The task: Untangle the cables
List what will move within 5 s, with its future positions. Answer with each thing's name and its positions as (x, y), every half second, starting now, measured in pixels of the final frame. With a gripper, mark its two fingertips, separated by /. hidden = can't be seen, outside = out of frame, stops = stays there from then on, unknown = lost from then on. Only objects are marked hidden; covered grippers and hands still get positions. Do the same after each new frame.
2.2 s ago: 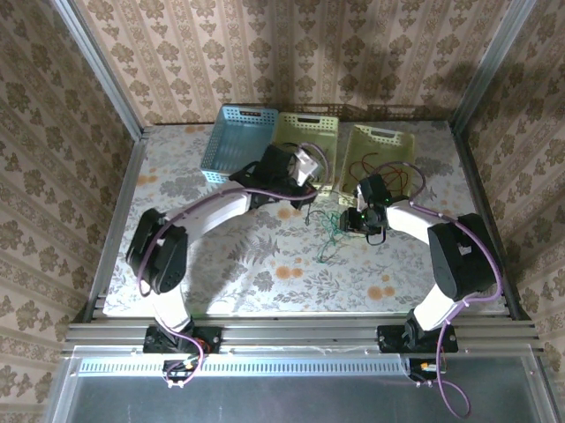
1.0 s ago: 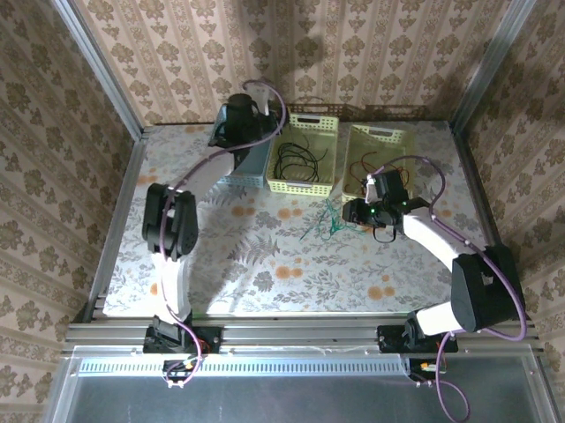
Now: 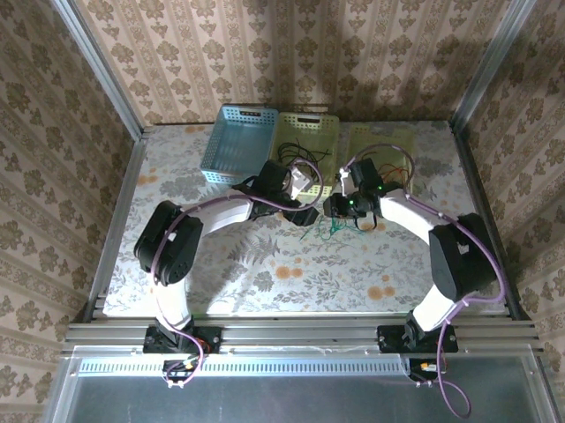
green cable: (321, 226) (313, 227) (305, 229) (306, 232) (310, 235) (313, 238) hidden (239, 152) stops
green cable: (335, 224) (338, 222) (350, 199) (355, 222) (355, 231) (356, 233) (356, 233) (354, 232) (348, 222) (342, 212) (339, 209)
green cable: (343, 226) (345, 223) (356, 205) (362, 229) (365, 238) (367, 241) (367, 241) (365, 239) (358, 230) (350, 220) (346, 216)
robot's left gripper: (298, 201)/(316, 215) (309, 213)/(321, 226) (309, 212)/(315, 218) (300, 211)/(315, 225) (295, 221)/(310, 237) (305, 225)/(305, 225) (245, 126)/(246, 126) (270, 151)/(296, 159) (318, 201)/(334, 221) (321, 203)/(334, 220) (331, 211)/(331, 212)
robot's right gripper: (326, 211)/(335, 211) (330, 207)/(331, 207) (354, 181)/(355, 181) (353, 205)/(354, 205) (356, 218)/(357, 219) (356, 217)/(358, 218) (353, 217)/(355, 218) (351, 216)/(353, 217) (350, 197)/(351, 197) (347, 191)/(347, 192) (345, 193)/(345, 194)

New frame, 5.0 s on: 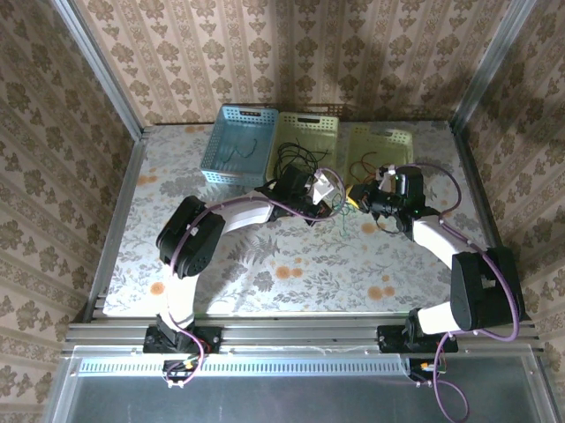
green cable: (339, 209) (327, 205) (311, 188) (262, 153) (233, 145) stops
green cable: (346, 216) (354, 208) (385, 206) (407, 203) (399, 198) (371, 193) (340, 187) (331, 188) (329, 194) (331, 197) (314, 177)
robot's left gripper: (331, 212)/(331, 212) (304, 213)/(304, 213) (289, 207)/(289, 207) (248, 158)/(248, 158) (232, 140)/(234, 139) (269, 154)/(290, 159) (291, 178)/(306, 185) (299, 180)/(307, 185) (313, 186)/(314, 187) (322, 186)/(323, 186) (311, 176)/(312, 177)
robot's right gripper: (345, 193)/(345, 194) (380, 193)/(380, 193) (422, 209)/(422, 210) (426, 215)/(426, 217) (408, 212)/(409, 213) (373, 187)/(374, 189) (356, 172)/(357, 173) (351, 169)/(352, 170) (336, 170)/(337, 171) (324, 177)/(325, 178) (327, 167)/(334, 174)

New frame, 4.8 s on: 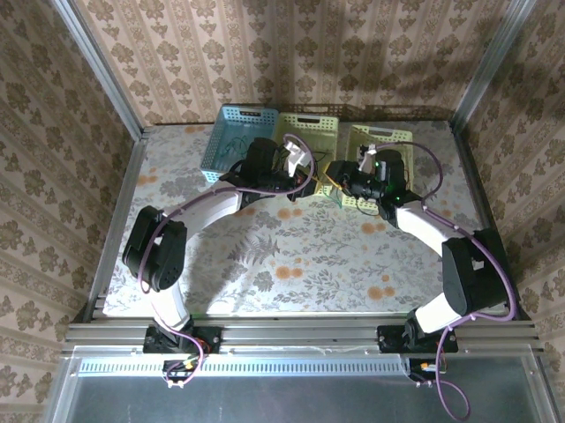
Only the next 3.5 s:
green cable: (334, 196) (285, 148) (250, 153) stops
robot's left gripper: (320, 185)/(321, 185) (270, 146)/(272, 146) (223, 136)/(248, 126) (189, 158)/(223, 154) (155, 214)/(186, 211) (158, 206)/(189, 203) (164, 204)/(194, 201) (163, 203)/(194, 201)
robot's right gripper: (324, 169)/(329, 176) (334, 171)/(343, 178) (340, 180)/(350, 186) (384, 178)/(400, 185) (385, 192)/(416, 198) (382, 192)/(413, 194) (378, 195)/(408, 195) (378, 195)/(408, 195)

